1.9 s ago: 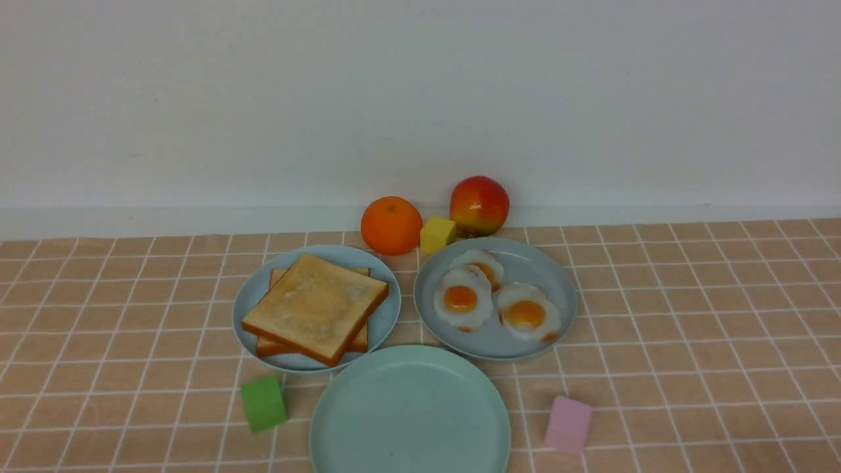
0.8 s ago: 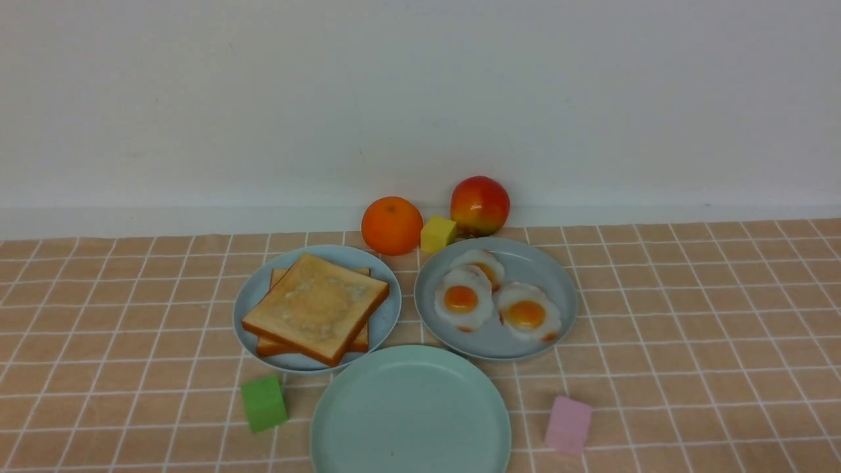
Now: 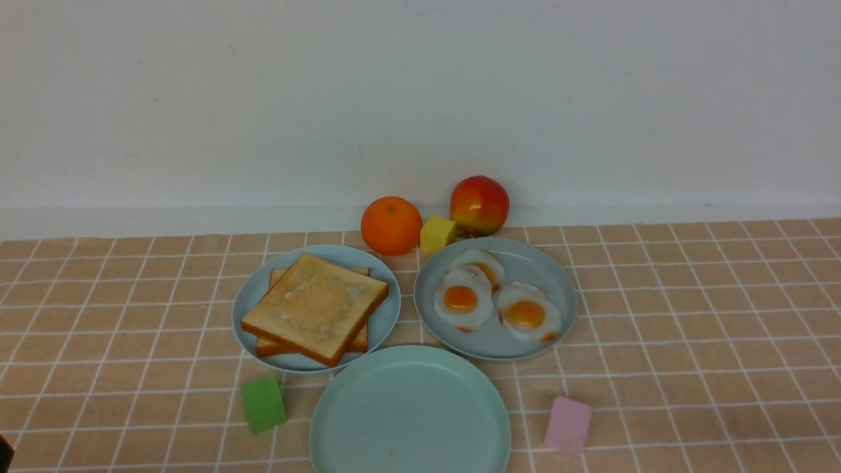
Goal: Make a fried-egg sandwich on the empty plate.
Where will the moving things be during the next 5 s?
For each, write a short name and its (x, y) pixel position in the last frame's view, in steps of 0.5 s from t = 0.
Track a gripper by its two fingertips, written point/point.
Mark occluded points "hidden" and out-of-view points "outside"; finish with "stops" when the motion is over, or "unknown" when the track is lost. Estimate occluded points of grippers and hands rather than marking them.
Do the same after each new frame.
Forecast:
toast slice: (315, 307) (315, 307) (315, 307) (315, 307) (315, 307) (318, 309) (321, 310) (329, 271) (359, 342) (403, 414) (415, 439)
mint green plate: (410, 426) (410, 426) (410, 426) (410, 426) (410, 426) (412, 427) (414, 430) (419, 439) stops
robot's left gripper: outside outside outside (75, 231)/(106, 214) (229, 263)/(251, 263) (261, 291)/(278, 295) (268, 308)/(284, 311) (277, 271)/(278, 271) (269, 272)/(270, 272) (360, 415)/(363, 414) (337, 428)/(378, 418)
robot's right gripper: outside outside outside outside (626, 457)/(645, 442) (623, 461)/(641, 446) (624, 464)/(642, 449) (625, 470)/(642, 454) (621, 468)/(639, 453) (624, 461)/(642, 446) (631, 426)/(652, 410)

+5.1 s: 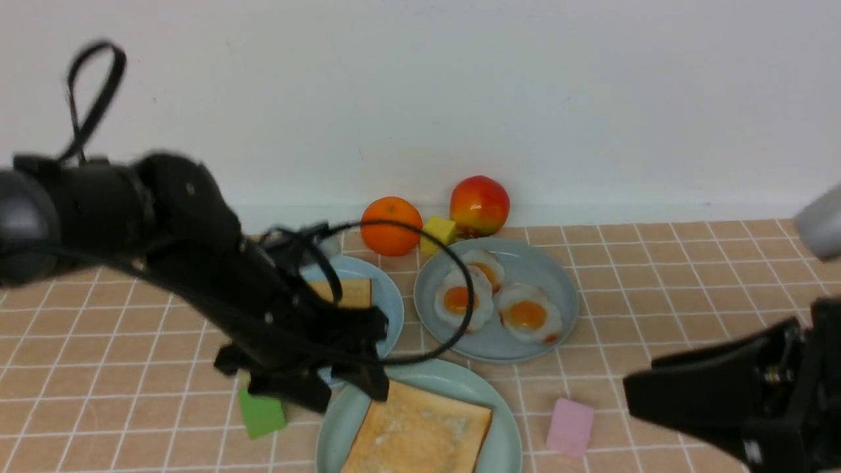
fried egg: (463, 298) (463, 298) (463, 298) (463, 298) (464, 293) (469, 268) (451, 326) (417, 439) stops
robot's left gripper: (332, 404)/(384, 394) (289, 293)/(331, 301) (259, 404)/(259, 404) (262, 401)/(262, 401) (262, 400)/(262, 400) (260, 410)/(260, 410) (256, 433)/(257, 433) (252, 447)/(254, 449) (229, 362)/(240, 363) (227, 303)/(273, 299) (245, 300)/(283, 294)
robot's right gripper: (630, 398)/(654, 380) (551, 260)/(589, 254) (489, 259)/(520, 259) (479, 273)/(505, 277) (485, 284)/(489, 285) (492, 260)/(496, 261) (455, 327)/(459, 326) (439, 416)/(445, 415) (442, 321)/(471, 315) (592, 320)/(614, 303) (706, 416)/(725, 387)

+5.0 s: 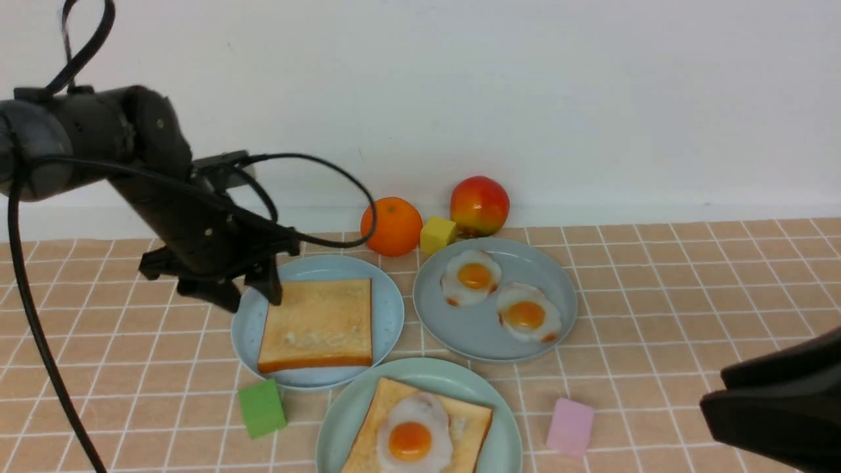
toast slice: (317, 323) (323, 323) (318, 234) (393, 365) (422, 421) stops
robot's left gripper: (245, 300)/(283, 294) (279, 340)/(295, 337) (271, 238)/(275, 237) (359, 385)/(363, 384) (359, 439)/(380, 434) (338, 407)/(393, 402) (207, 442)/(231, 452) outside outside outside outside
robot's right gripper: (706, 416)/(725, 387) (706, 424)/(724, 395) (706, 430)/(725, 402) (711, 443)/(729, 415) (714, 449)/(731, 419) (756, 429)/(778, 404) outside outside stops

